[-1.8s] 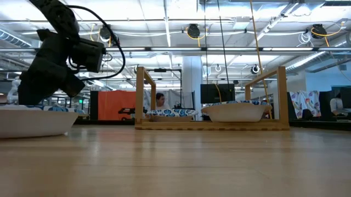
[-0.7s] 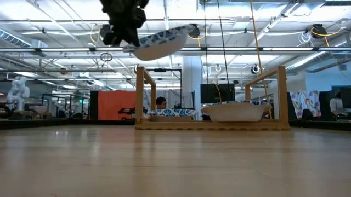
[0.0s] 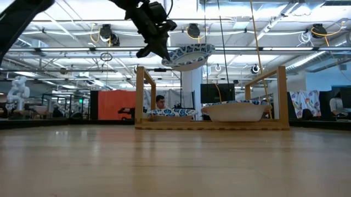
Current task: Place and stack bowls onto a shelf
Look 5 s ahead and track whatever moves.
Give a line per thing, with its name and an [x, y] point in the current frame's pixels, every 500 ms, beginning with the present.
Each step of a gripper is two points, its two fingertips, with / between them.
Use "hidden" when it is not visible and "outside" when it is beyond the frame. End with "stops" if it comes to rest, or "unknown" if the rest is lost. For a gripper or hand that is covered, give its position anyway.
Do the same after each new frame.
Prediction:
blue-patterned paper bowl: [188, 57] [182, 67] [186, 51] [188, 42] [184, 61] [179, 80] [178, 90] [179, 94] [177, 95] [179, 95] [176, 97]
robot's left gripper: [168, 60]/[168, 60] [163, 67]/[163, 67] [163, 66]/[163, 66] [171, 43]/[171, 43] [172, 72]/[172, 72] [160, 82]/[160, 82] [160, 84]/[161, 84] [165, 84]/[166, 83] [162, 84]/[163, 84] [164, 84]/[165, 83] [161, 85]/[163, 85]

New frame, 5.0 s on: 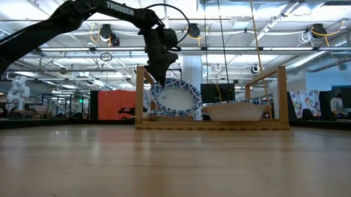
blue-patterned paper bowl: [176, 97] [178, 92] [174, 109] [172, 115] stops
robot's left gripper: [161, 85]/[163, 85] [163, 85]/[163, 85] [160, 86]/[163, 85] [165, 71]/[168, 69] [148, 31]/[150, 28] [124, 2]/outside outside outside outside outside outside
robot's right gripper: outside outside outside outside outside outside/[213, 3] outside outside outside outside outside

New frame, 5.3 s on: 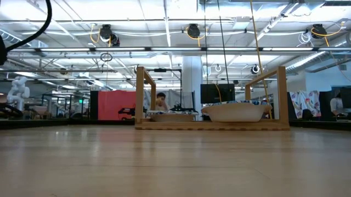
blue-patterned paper bowl: hidden hidden hidden hidden hidden hidden [40, 86] [118, 73] [181, 68] [182, 91] [172, 99]
robot's left gripper: outside outside outside outside outside outside [31, 95]/[31, 95] [144, 61]/[144, 61] [150, 62]/[150, 62] [152, 86]/[152, 86] [137, 86]/[137, 86]

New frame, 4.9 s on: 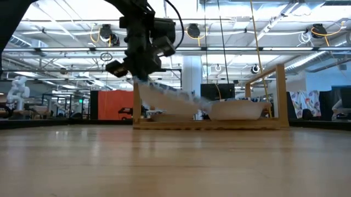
blue-patterned paper bowl: [172, 115] [171, 115] [169, 115] [171, 115] [173, 115] [176, 115] [178, 115] [179, 115] stops
blue-patterned paper bowl: [172, 116] [171, 116] [169, 116] [171, 116] [173, 116] [176, 116] [178, 116] [179, 116] stops
wooden shelf: [211, 98] [207, 97] [203, 96] [206, 97] [208, 96] [211, 95] [212, 94] [213, 93] stops
robot's left gripper: [140, 88]/[140, 88] [138, 87]/[138, 87] [143, 90]/[143, 90] [150, 90]/[152, 89] [152, 91]/[154, 90] [152, 91]/[154, 90] [150, 92]/[152, 91] [150, 92]/[152, 91] [151, 91]/[152, 91] [149, 92]/[154, 90] [150, 89]/[156, 87]

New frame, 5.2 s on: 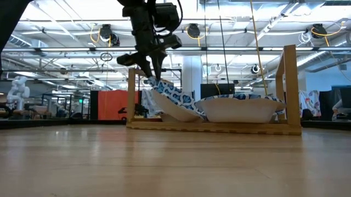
blue-patterned paper bowl: [176, 101] [172, 104] [172, 105] [172, 105] [172, 105] [172, 105] [170, 108] [169, 111] [173, 111] stops
blue-patterned paper bowl: [240, 108] [241, 107] [241, 107] [241, 107] [241, 107] [241, 107] [242, 108] [244, 108] [248, 108] stops
robot's left gripper: [152, 83]/[157, 81] [143, 79]/[148, 78] [138, 52]/[143, 50] [115, 54]/[118, 53] [110, 55]/[111, 55] [92, 71]/[92, 71] [102, 99]/[102, 99] [122, 104]/[122, 104] [129, 103]/[129, 103] [126, 103]/[126, 103] [102, 104]/[102, 104]
robot's right gripper: outside outside outside outside outside [264, 21]/[264, 21] [280, 58]/[280, 58] [287, 67]/[287, 67] [296, 68]/[296, 68] [306, 78]/[306, 78] [307, 90]/[307, 90]

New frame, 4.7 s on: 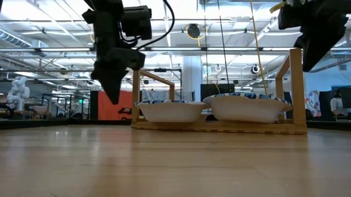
blue-patterned paper bowl: [185, 115] [185, 115] [184, 115] [179, 115] [172, 115] hidden hidden hidden hidden hidden hidden
blue-patterned paper bowl: [173, 111] [173, 111] [172, 111] [167, 111] [164, 111] stops
blue-patterned paper bowl: [247, 108] [247, 108] [247, 108] [241, 108] [236, 108] [232, 109] stops
blue-patterned paper bowl: [185, 117] [185, 117] [184, 117] [179, 117] [172, 117] hidden hidden hidden hidden hidden hidden
wooden shelf: [219, 93] [219, 93] [218, 92] [213, 93] [205, 94] [199, 96] stops
robot's left gripper: [115, 104]/[115, 104] [100, 104]/[100, 104] [98, 103]/[98, 103] [98, 103]/[98, 103] [98, 103]/[98, 103] [98, 103]/[98, 103] [101, 96]/[101, 96] [82, 81]/[82, 81] [90, 80]/[90, 80] [109, 93]/[109, 93] [113, 97]/[113, 97]
robot's right gripper: [304, 80]/[304, 80] [309, 100]/[309, 100] [296, 96]/[296, 96] [281, 88]/[281, 88] [266, 84]/[266, 84] [251, 84]/[251, 84] [252, 73]/[252, 73] [274, 61]/[274, 61] [293, 51]/[293, 51] [280, 66]/[280, 66] [271, 81]/[271, 81]

